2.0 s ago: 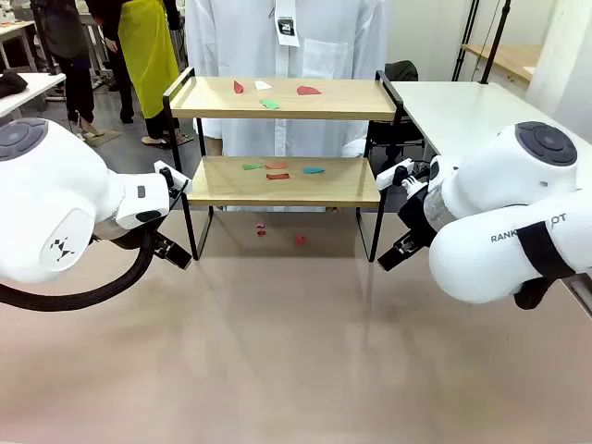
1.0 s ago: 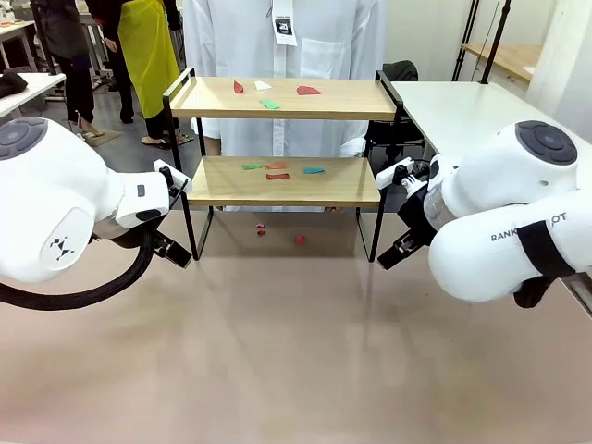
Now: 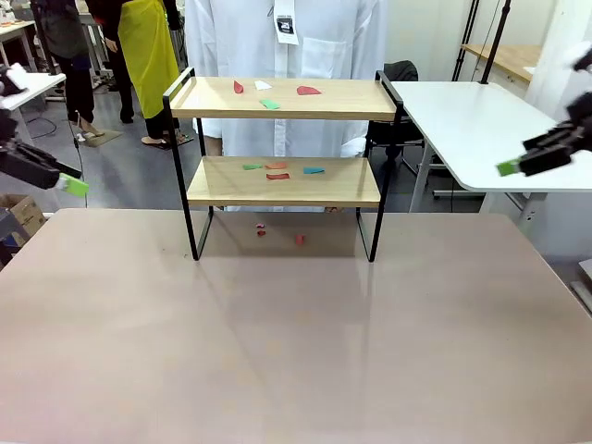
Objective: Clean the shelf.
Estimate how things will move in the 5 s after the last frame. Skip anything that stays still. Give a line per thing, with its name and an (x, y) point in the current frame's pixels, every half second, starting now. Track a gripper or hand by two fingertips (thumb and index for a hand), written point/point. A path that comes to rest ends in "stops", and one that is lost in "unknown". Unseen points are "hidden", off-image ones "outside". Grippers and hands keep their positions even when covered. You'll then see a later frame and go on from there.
turquoise microfiber duster: hidden hidden hidden hidden hidden hidden hidden hidden (201, 142) (181, 139) (170, 129)
human hand on the left: (225, 191)/(219, 207) (225, 191)/(219, 207) (225, 191)/(219, 207) (225, 191)/(219, 207) (225, 191)/(219, 207) (225, 191)/(219, 207) (212, 187)/(211, 201) (197, 181)/(200, 193) (180, 167)/(188, 176) (163, 148)/(174, 155) (148, 140)/(162, 149)
robot's left gripper: (83, 193)/(79, 178) (80, 195)/(77, 181) (70, 197)/(71, 182) (59, 197)/(70, 176) (62, 197)/(77, 174) (65, 175)/(75, 152) stops
robot's right gripper: (527, 150)/(503, 169) (531, 153)/(510, 174) (548, 151)/(528, 170) (559, 152)/(551, 168) (549, 160)/(547, 177) (553, 155)/(551, 174) stops

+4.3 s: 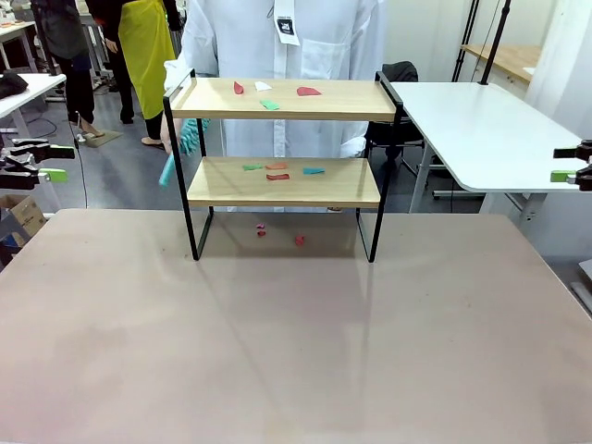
turquoise microfiber duster: (186, 142) (175, 133) (163, 124) (152, 115) (149, 117) (148, 115) (146, 115) (144, 115) stops
human hand on the left: (168, 151)/(179, 157) (154, 143)/(167, 152) (139, 135)/(155, 146) (125, 128)/(143, 141) (121, 131)/(140, 143) (120, 130)/(139, 142) (119, 129)/(138, 142) (118, 128)/(136, 142) stops
robot's left gripper: (66, 176)/(73, 153) (66, 176)/(73, 153) (66, 176)/(73, 153) (66, 176)/(73, 153) (58, 153)/(64, 132) (35, 92)/(28, 77) (73, 94)/(42, 83) (93, 110)/(58, 99) (115, 130)/(77, 115) (128, 150)/(85, 138) (116, 155)/(108, 153)

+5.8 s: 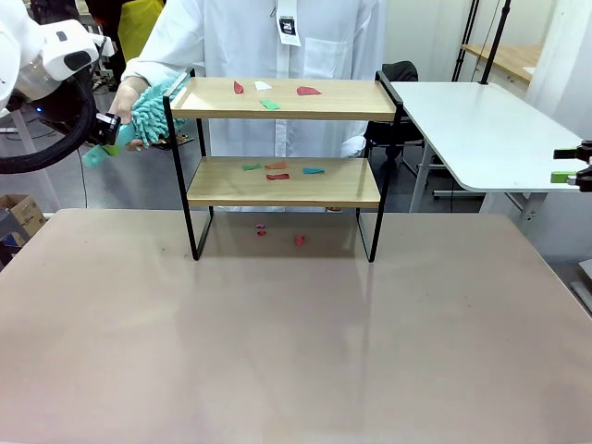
turquoise microfiber duster: (142, 121) (145, 127) (145, 128) (142, 128) (118, 141) (95, 181) (102, 237) (105, 252) stops
human hand on the left: (114, 129)/(135, 145) (105, 119)/(118, 133) (171, 157)/(173, 172) (223, 189)/(218, 205) (224, 192)/(220, 207) (225, 192)/(221, 208) (226, 192)/(222, 208) (227, 191)/(223, 206) (241, 173)/(234, 187) (276, 135)/(268, 143) (298, 146)/(293, 157)
robot's left gripper: (114, 151)/(108, 150) (114, 153)/(108, 152) (115, 154)/(110, 153) (115, 154)/(110, 153) (49, 153)/(43, 150) outside outside outside stops

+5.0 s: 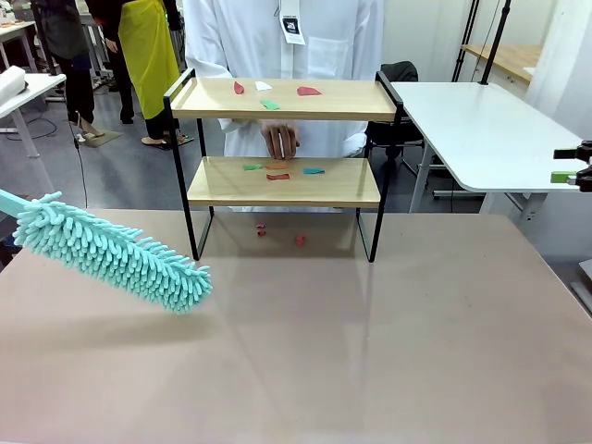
turquoise microfiber duster: (103, 252) (103, 252) (108, 250) (144, 230) (213, 186) (261, 163) (279, 172) (309, 182) (322, 182) (323, 176) (336, 169)
human hand on the left: (298, 146)/(293, 157) (298, 148)/(293, 158) (299, 149)/(293, 158) (299, 149)/(293, 158) outside outside (222, 190)/(216, 204) outside outside outside (226, 192)/(221, 207)
robot's left gripper: outside outside outside (16, 185)/(21, 180) (93, 165)/(94, 161) (185, 182)/(181, 179) (179, 178)/(175, 174) (250, 198)/(244, 195) (265, 205)/(257, 203) (278, 198)/(271, 196) (308, 192)/(300, 191)

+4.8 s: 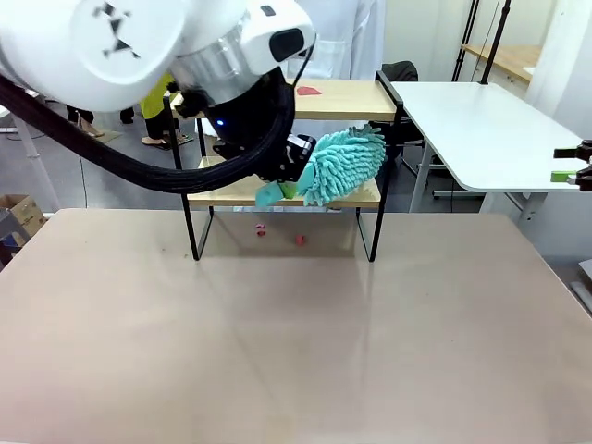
turquoise microfiber duster: (329, 168) (346, 170) (352, 175) (353, 181) (331, 183) (289, 183) (230, 183) (204, 178) (215, 171) (238, 164) (292, 170)
green paper scrap: hidden (252, 166) hidden hidden hidden hidden hidden (172, 228) stops
orange paper scrap: hidden hidden (277, 166) (277, 166) hidden hidden hidden (161, 219) stops
red paper strip: hidden hidden hidden (278, 177) hidden hidden hidden (155, 240) stops
robot's left gripper: (293, 192)/(286, 191) (327, 198)/(319, 198) (338, 217)/(331, 216) (340, 222)/(333, 221) (325, 226)/(318, 226) (278, 229)/(271, 229) (209, 230)/(201, 230) (188, 221)/(180, 219) (201, 214)/(194, 213) (211, 199)/(204, 199) (224, 212)/(219, 211)

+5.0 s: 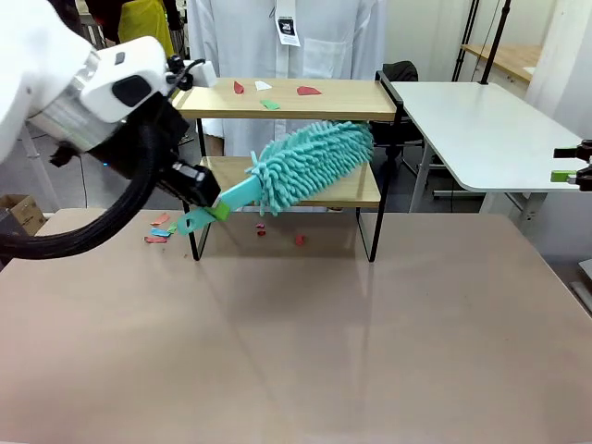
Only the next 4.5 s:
turquoise microfiber duster: (292, 170) (253, 230) (155, 247) (138, 247) (128, 247) (128, 248) (128, 248) (128, 248) (128, 248) (141, 245)
human hand on the left: (226, 191)/(221, 206) (226, 191)/(221, 206) (226, 191)/(221, 206) (226, 191)/(222, 206) (234, 188)/(229, 204) (276, 186)/(273, 202) (309, 199)/(305, 212) (315, 209)/(310, 218) stops
robot's left gripper: (224, 212)/(219, 211) (148, 247)/(146, 244) (4, 222)/(6, 216) outside outside outside outside outside outside outside

